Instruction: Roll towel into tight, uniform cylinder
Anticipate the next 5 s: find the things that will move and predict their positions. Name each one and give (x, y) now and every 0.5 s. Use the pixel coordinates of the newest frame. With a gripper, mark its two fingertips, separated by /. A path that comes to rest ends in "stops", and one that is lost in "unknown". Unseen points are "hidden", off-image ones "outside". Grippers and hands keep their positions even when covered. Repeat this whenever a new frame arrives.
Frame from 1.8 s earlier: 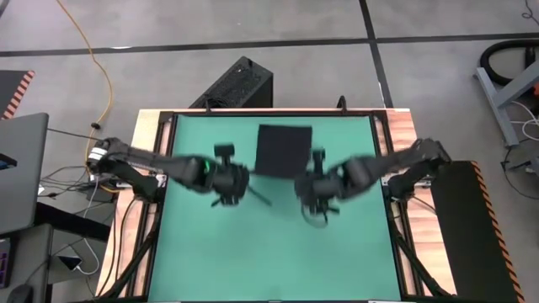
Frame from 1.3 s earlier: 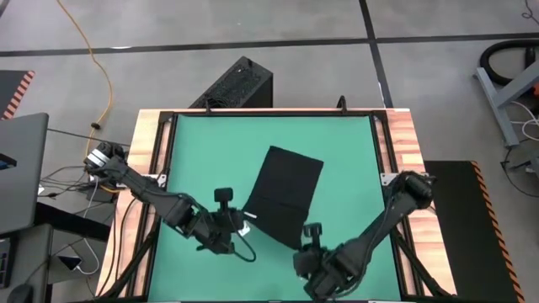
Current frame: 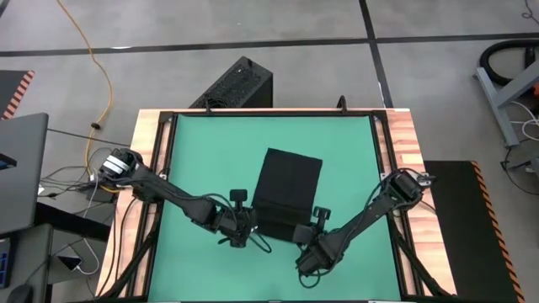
robot's left gripper: (251, 214)/(251, 214) (250, 214)/(250, 214) (247, 213)/(246, 218) (262, 226)/(261, 228) (258, 215)/(258, 215) (257, 216)/(257, 216) (258, 219)/(258, 219) (260, 218)/(260, 218) (266, 230)/(266, 230) (256, 241)/(256, 241) (250, 229)/(250, 229)
robot's right gripper: (310, 226)/(310, 226) (309, 228)/(309, 227) (309, 229)/(309, 229) (308, 229)/(308, 229) (307, 229)/(307, 229) (305, 229)/(306, 222) (313, 252)/(311, 244) (312, 244)/(312, 237) (329, 219)/(330, 211) (301, 248)/(300, 238) (290, 246)/(291, 238)

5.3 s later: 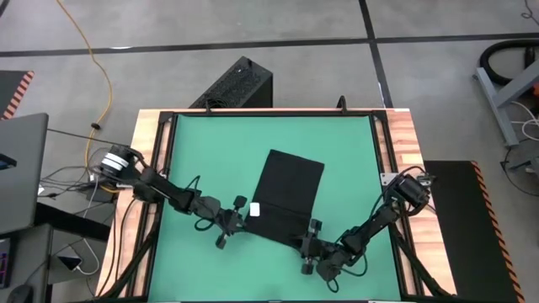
black towel with white tag: (284, 199) (286, 200) (288, 204) (288, 202) (287, 202) (286, 199) (286, 199) (284, 200) (286, 203) (288, 209) (287, 215)
robot's left gripper: (252, 231)/(252, 231) (257, 224)/(257, 224) (255, 225)/(255, 225) (254, 225)/(254, 225) (254, 225)/(254, 225) (254, 225)/(254, 225) (254, 225)/(254, 225) (251, 224)/(251, 224) (257, 218)/(257, 218) (250, 229)/(250, 229) (258, 233)/(258, 233)
robot's right gripper: (290, 244)/(292, 237) (292, 249)/(293, 241) (295, 253)/(296, 243) (298, 257)/(297, 241) (302, 253)/(301, 237) (305, 246)/(304, 231) (302, 240)/(302, 236) (302, 242)/(302, 242) (300, 250)/(300, 250) (301, 256)/(301, 255) (303, 258)/(303, 258)

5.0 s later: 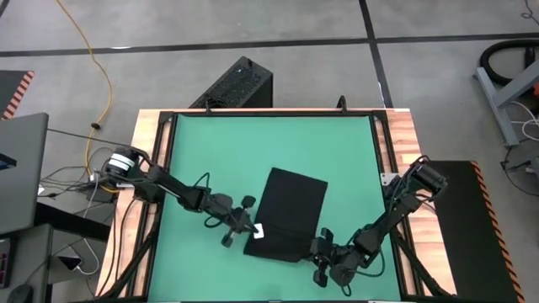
robot's left gripper: (258, 233)/(258, 233) (260, 233)/(260, 233) (257, 234)/(257, 234) (256, 235)/(256, 235) (250, 234)/(250, 234) (254, 251)/(254, 251) (262, 237)/(262, 237) (263, 235)/(263, 235) (261, 240)/(261, 240) (263, 226)/(263, 226) (263, 225)/(263, 225)
robot's right gripper: (303, 258)/(303, 258) (304, 258)/(304, 258) (302, 245)/(302, 245) (312, 239)/(312, 239) stops

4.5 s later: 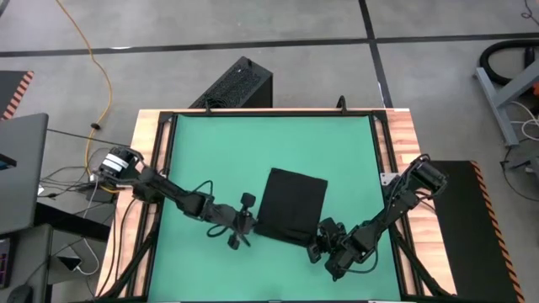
robot's right gripper: (311, 239)/(311, 239) (311, 240)/(311, 240) (314, 240)/(315, 239) (315, 244)/(320, 237) (307, 234)/(309, 231) (306, 236)/(307, 236) (315, 232)/(315, 232) (316, 233)/(316, 233) (315, 232)/(316, 231) (305, 258)/(306, 246) (308, 251)/(309, 234)

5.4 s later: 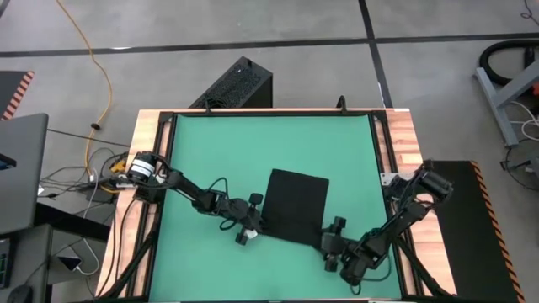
robot's left gripper: (264, 225)/(264, 225) (264, 226)/(264, 226) (267, 228)/(267, 228) (269, 223)/(269, 223) (264, 231)/(264, 231) (261, 237)/(261, 237) (254, 232)/(254, 232) (253, 256)/(253, 256) (260, 247)/(260, 247) (263, 233)/(263, 233) (265, 229)/(265, 229)
robot's right gripper: (316, 244)/(320, 228) (315, 236)/(317, 227) (315, 232)/(315, 231) (314, 235)/(315, 234) (315, 234)/(315, 234) (312, 224)/(312, 224) stops

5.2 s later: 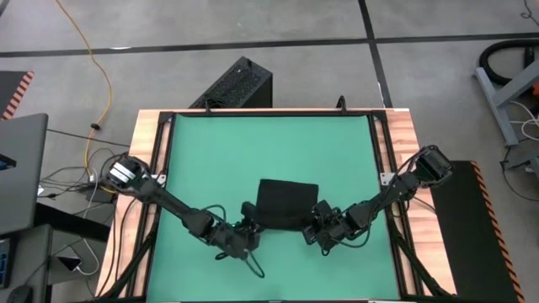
robot's left gripper: (266, 228)/(266, 228) (264, 222)/(264, 222) (266, 218)/(266, 218) (270, 216)/(270, 216) (270, 216)/(270, 216) (269, 216)/(269, 216) (269, 216)/(269, 216) (271, 214)/(271, 214) (268, 215)/(268, 215) (268, 208)/(268, 208) (267, 205)/(267, 205)
robot's right gripper: (311, 224)/(312, 224) (311, 224)/(312, 224) (311, 223)/(312, 223) (311, 217)/(313, 215) (310, 217)/(315, 213) (312, 216)/(315, 210) (305, 211)/(307, 208) (307, 211)/(309, 208) (307, 211)/(308, 208) (303, 229)/(304, 218) (304, 230)/(304, 217)

